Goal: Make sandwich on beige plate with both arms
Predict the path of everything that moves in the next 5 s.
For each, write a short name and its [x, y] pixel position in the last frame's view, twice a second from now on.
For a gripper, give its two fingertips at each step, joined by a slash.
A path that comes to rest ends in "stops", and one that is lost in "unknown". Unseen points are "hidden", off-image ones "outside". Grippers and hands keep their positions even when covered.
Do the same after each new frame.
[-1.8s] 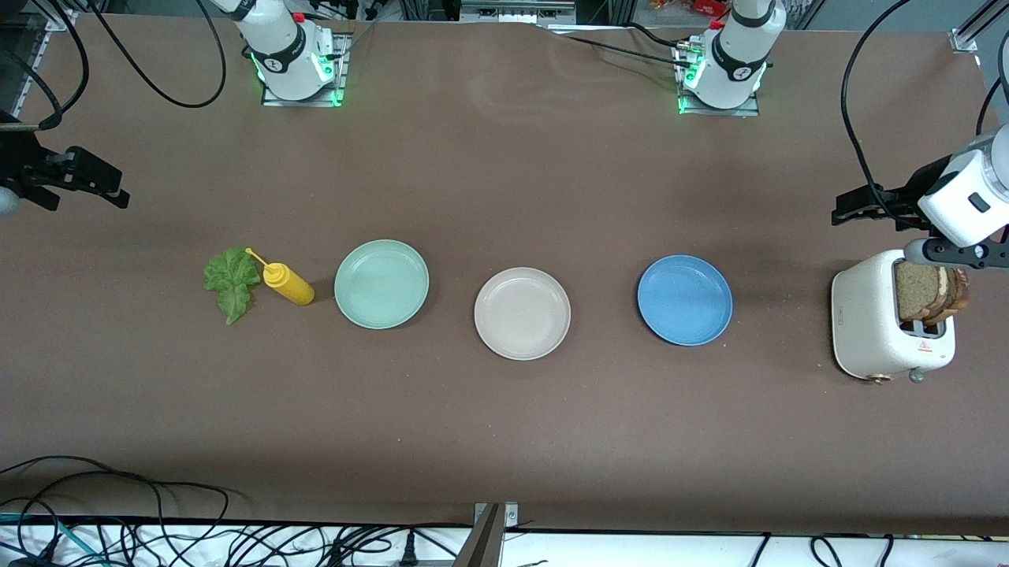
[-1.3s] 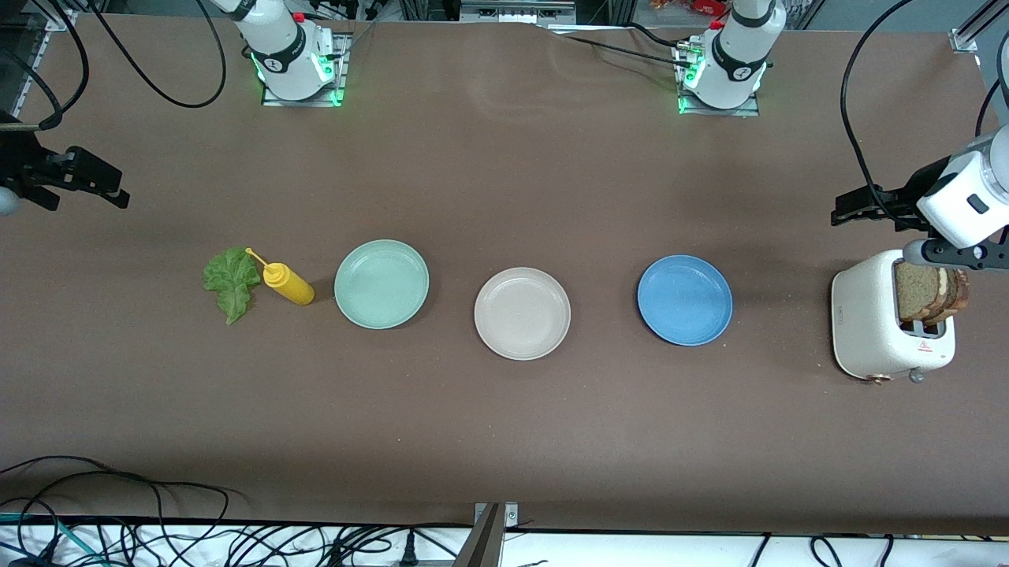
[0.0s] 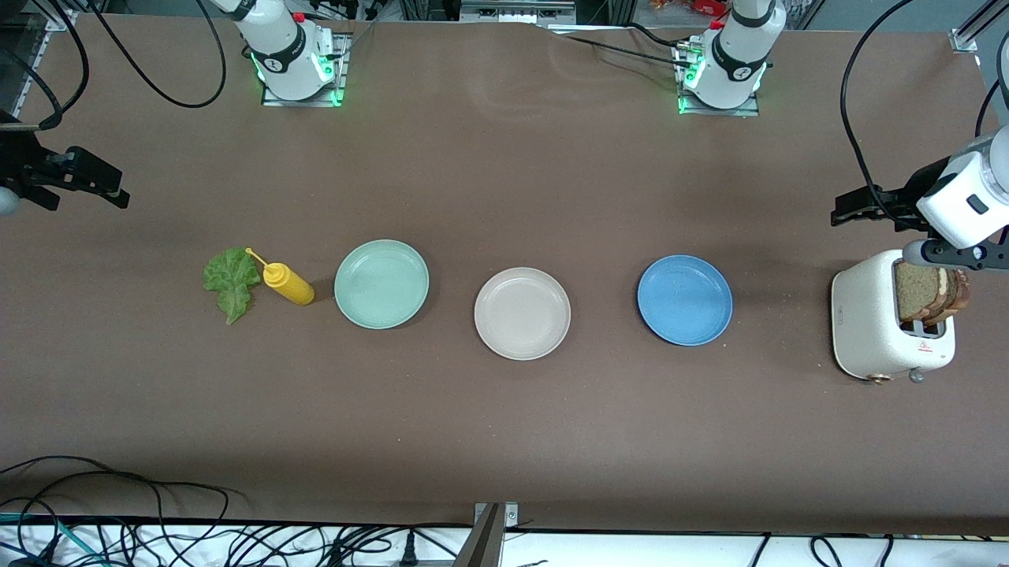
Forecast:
robot's left gripper: [834, 219]/[892, 224] [834, 219]/[892, 224] [834, 219]/[892, 224] [834, 219]/[892, 224] [834, 219]/[892, 225] [833, 221]/[891, 226] [850, 234]/[910, 237] [909, 262]/[968, 272] [910, 270]/[964, 283] [904, 272]/[955, 283] [897, 273]/[945, 283]

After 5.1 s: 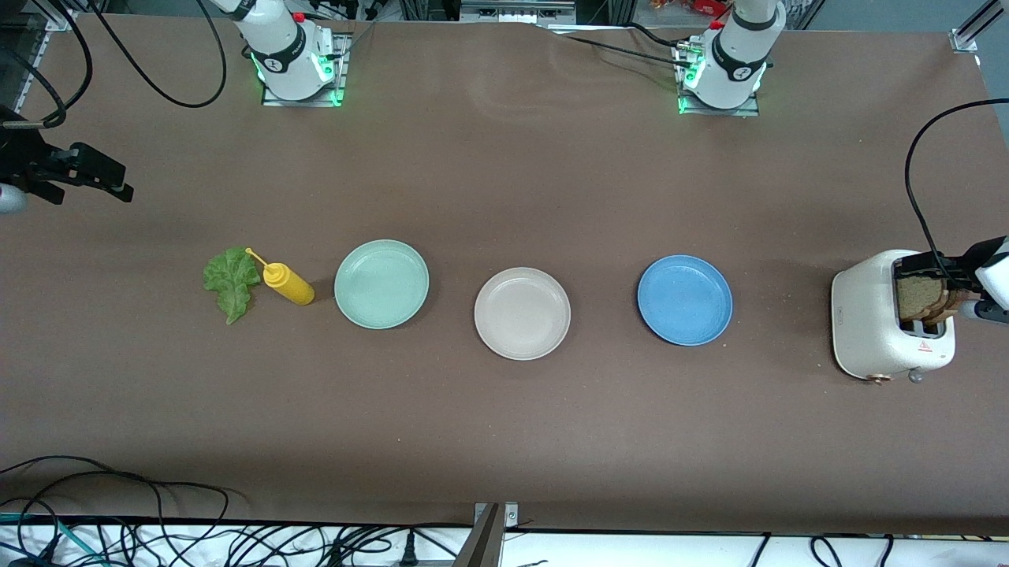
light brown bread slice: [918, 290] [918, 290] [917, 290] [916, 290] [915, 290] [918, 293] [899, 294] [841, 291] [776, 285] [648, 260] [571, 276]
robot's left gripper: [897, 274]/[946, 283] [900, 274]/[949, 283] [903, 276]/[950, 284] [910, 279]/[933, 282] [917, 280]/[923, 281] [923, 286]/[928, 288] [933, 287]/[937, 288] [880, 281]/[885, 283] [790, 274]/[794, 276] [660, 250]/[664, 252] [584, 271]/[587, 272]

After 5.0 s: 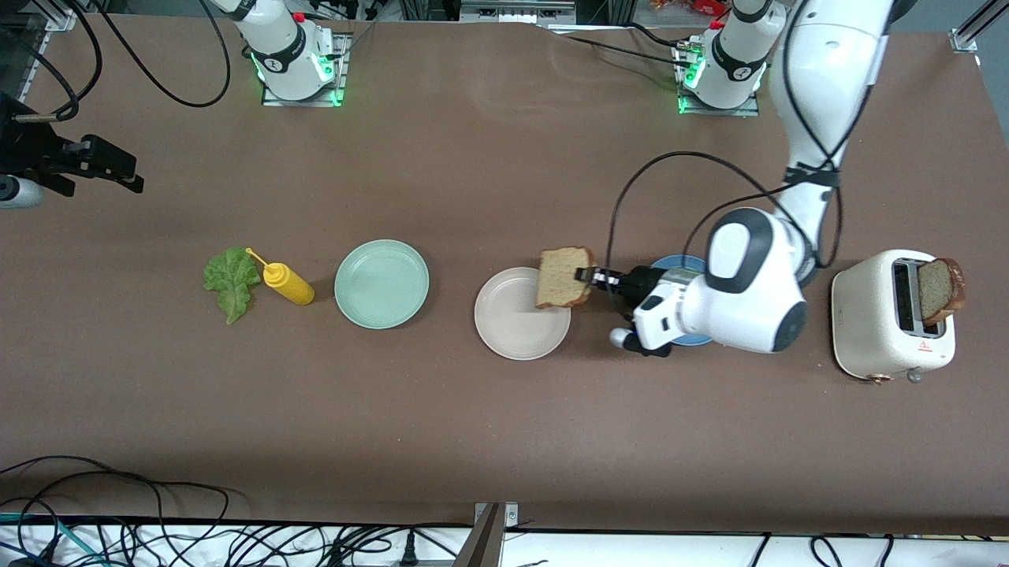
light brown bread slice: [564, 277] [531, 288] [515, 290] [504, 291] [505, 292] [509, 295] [516, 300] stops
robot's left gripper: [576, 272]/[579, 273] [541, 282]/[544, 283] [526, 284]/[529, 284] [515, 285]/[518, 286] [515, 286]/[518, 286] [513, 292]/[530, 292] [521, 301]/[550, 301] [538, 309]/[570, 311] [574, 310]/[612, 317] [622, 310]/[664, 317] [691, 311]/[735, 319]
robot's right gripper: [74, 190]/[138, 187] [74, 190]/[138, 187] [74, 190]/[138, 187] [74, 190]/[137, 187] [72, 190]/[135, 187] [69, 190]/[132, 188] [69, 191]/[132, 189] [69, 190]/[132, 189] [89, 202]/[149, 200] [128, 237]/[183, 236] [153, 262]/[202, 263]

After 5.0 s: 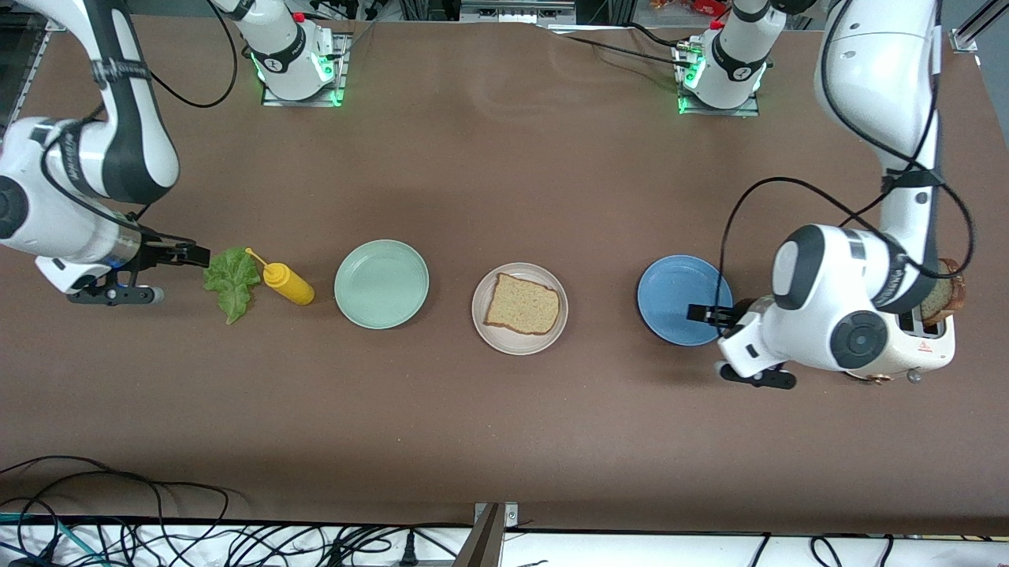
green lettuce leaf: [232, 282] [232, 282] [231, 283] [217, 282] [189, 280] [209, 264] [311, 277] [429, 287] [499, 306] [518, 308] [521, 309]
robot's left gripper: [696, 311]/[741, 319] [750, 306]/[800, 313] [800, 292]/[853, 297] [852, 283]/[907, 285] stops
robot's right gripper: [156, 262]/[204, 263] [191, 272]/[233, 273] [209, 279]/[240, 280] [220, 283]/[225, 283] [188, 279]/[194, 279] [194, 253]/[199, 254] [317, 268]/[322, 270] [428, 279]/[432, 282] [501, 301]/[503, 305] [519, 302]/[523, 310] [513, 290]/[528, 316]

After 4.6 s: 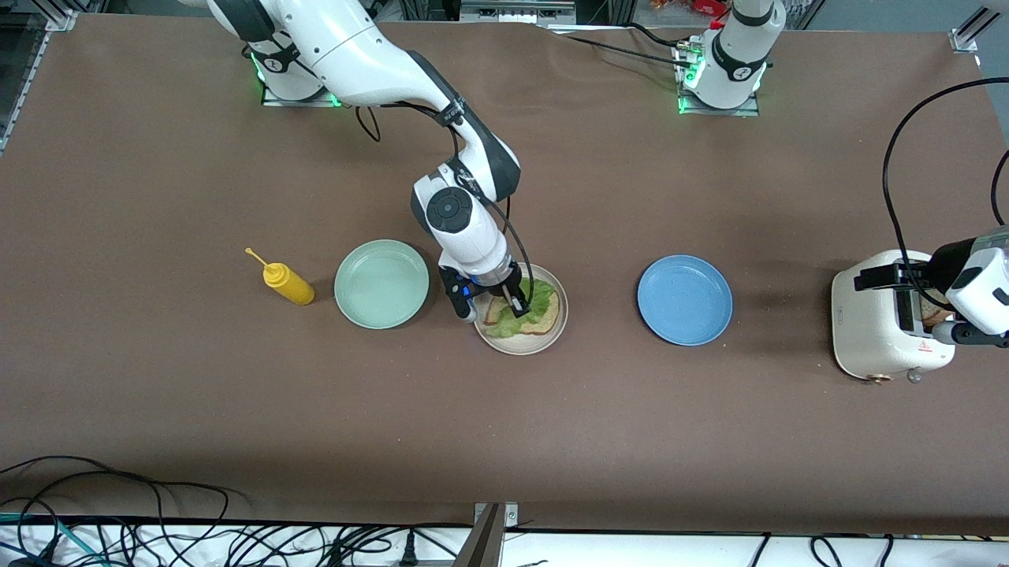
dark-crusted bread slice: [940, 291] [940, 291] [940, 291] [940, 291] [940, 291] [940, 291] [936, 291] [950, 298] [970, 308] [926, 297] [881, 285]
robot's left gripper: [857, 283]/[911, 283] [857, 283]/[911, 283] [873, 290]/[928, 292] [908, 293]/[966, 301] [926, 289]/[980, 302] [922, 287]/[960, 297] [938, 292]/[945, 294] [967, 300]/[972, 302] [991, 300]/[997, 302] [934, 281]/[939, 284] [892, 277]/[896, 280]
robot's right gripper: [520, 301]/[525, 311] [511, 289]/[525, 316] [445, 280]/[471, 305] [355, 295]/[392, 311] [244, 290]/[286, 292] [148, 284]/[191, 273] [143, 297]/[177, 275] [183, 311]/[208, 281] [222, 305]/[235, 270] [266, 305]/[276, 269] [275, 304]/[284, 269]

